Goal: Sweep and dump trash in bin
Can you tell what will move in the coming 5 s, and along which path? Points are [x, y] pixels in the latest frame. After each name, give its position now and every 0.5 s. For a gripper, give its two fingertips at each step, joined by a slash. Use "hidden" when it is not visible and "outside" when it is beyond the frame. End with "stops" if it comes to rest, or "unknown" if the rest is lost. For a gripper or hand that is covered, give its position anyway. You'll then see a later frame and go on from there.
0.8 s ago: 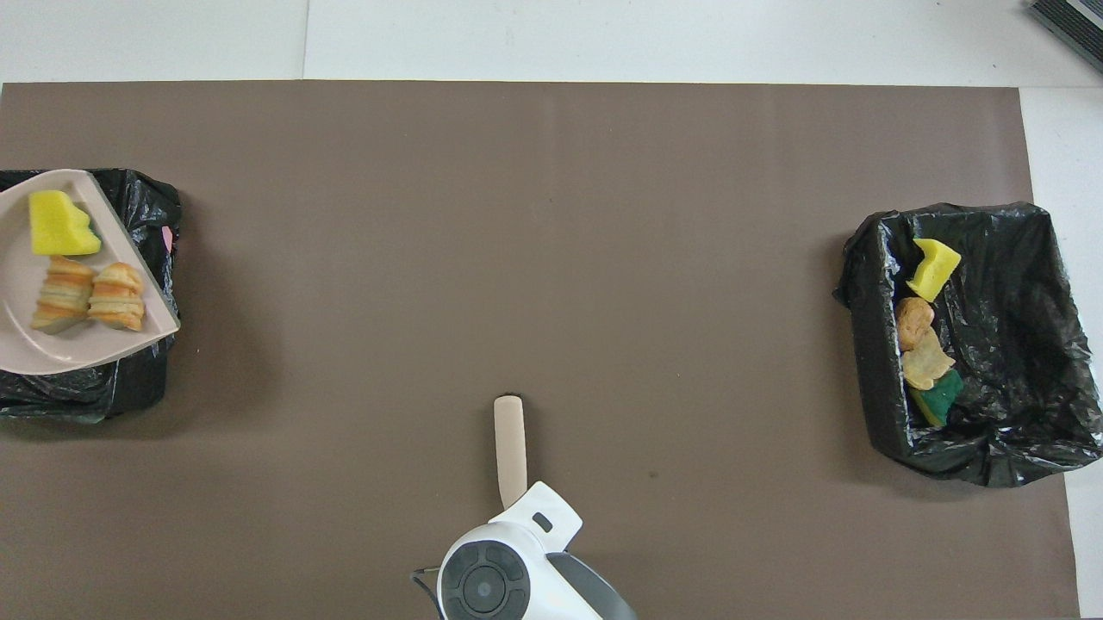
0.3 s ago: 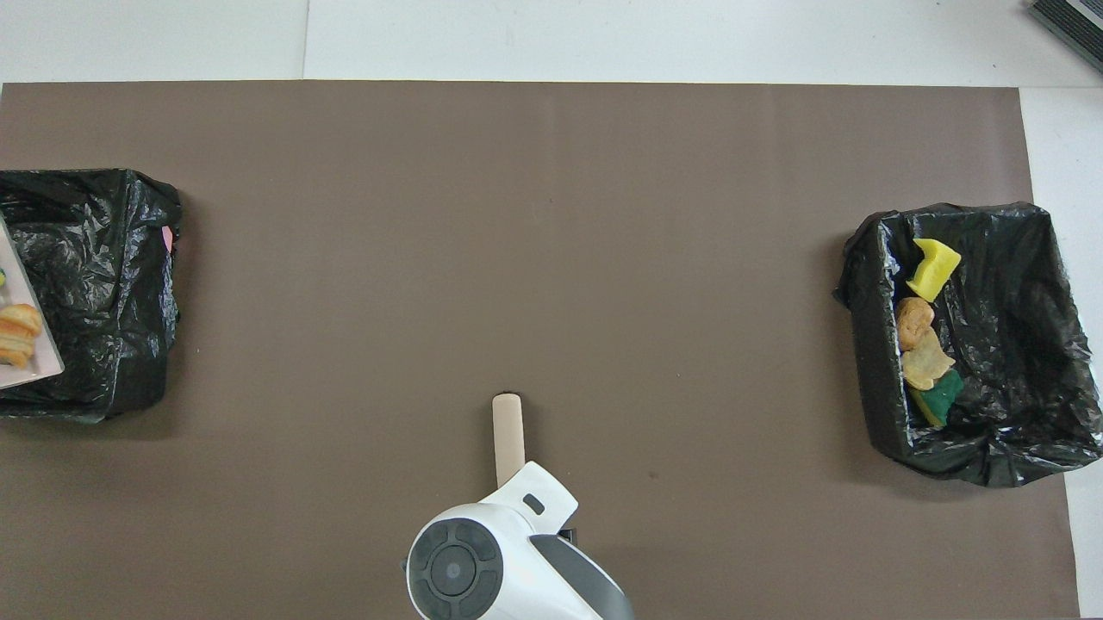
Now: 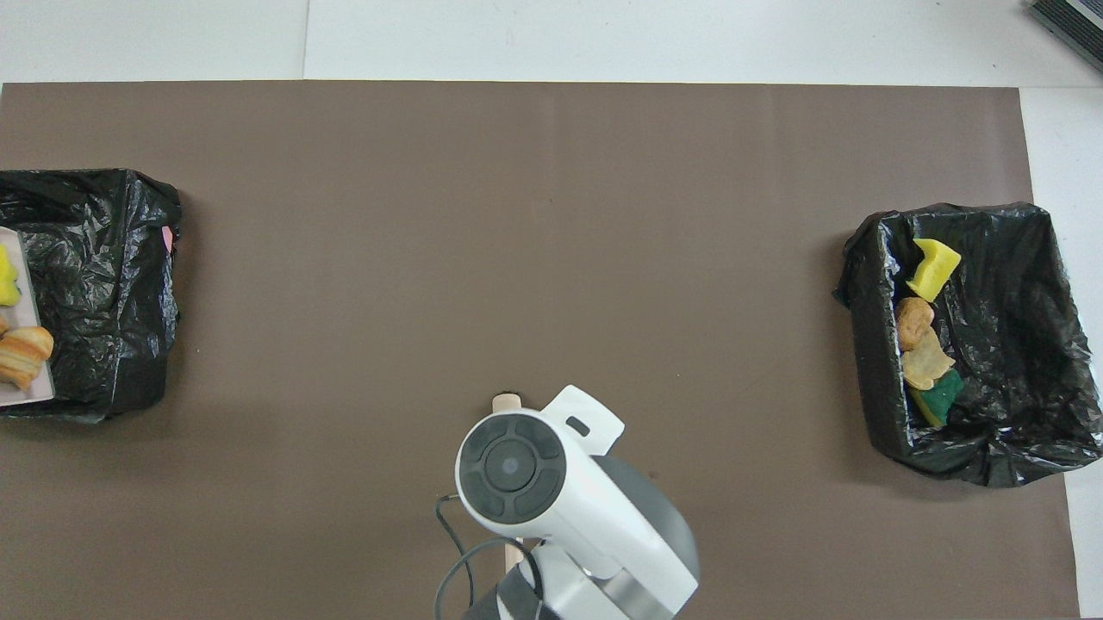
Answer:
beige dustpan: [0, 319] [0, 324] hidden [18, 196] [138, 102] [324, 121] [494, 182] [525, 227] [522, 234] stops
yellow sponge piece: [0, 279] [45, 284] [53, 277] [53, 277] [53, 277] hidden [53, 277] [53, 277] [53, 277] [53, 277] hidden
striped bread piece: [0, 341] [69, 343] stops
tapered bread piece: [22, 356] [94, 370] stops
robot's left gripper: outside outside outside outside [65, 216]/[34, 204] [314, 226]/[287, 223] [479, 280]/[457, 275] [514, 328]/[493, 324] [524, 327]/[492, 326] [452, 293]/[383, 302] [231, 298]/[153, 302]
robot's right gripper: [589, 488]/[516, 497] [701, 392]/[625, 412] [826, 316]/[750, 340] [926, 274]/[843, 294] [976, 247]/[889, 263] outside/[1009, 298] [1084, 302]/[988, 308] stops

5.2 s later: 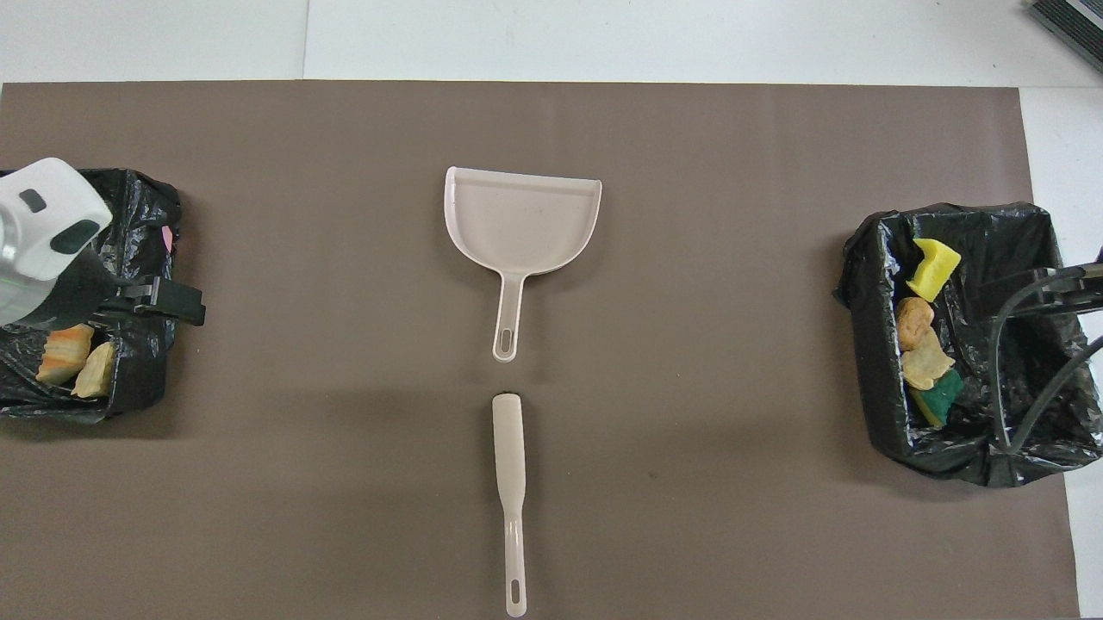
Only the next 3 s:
robot's left gripper: [193, 316]/[111, 318] [124, 343]/[27, 343] [126, 342]/[30, 343] [125, 334]/[27, 334] stops

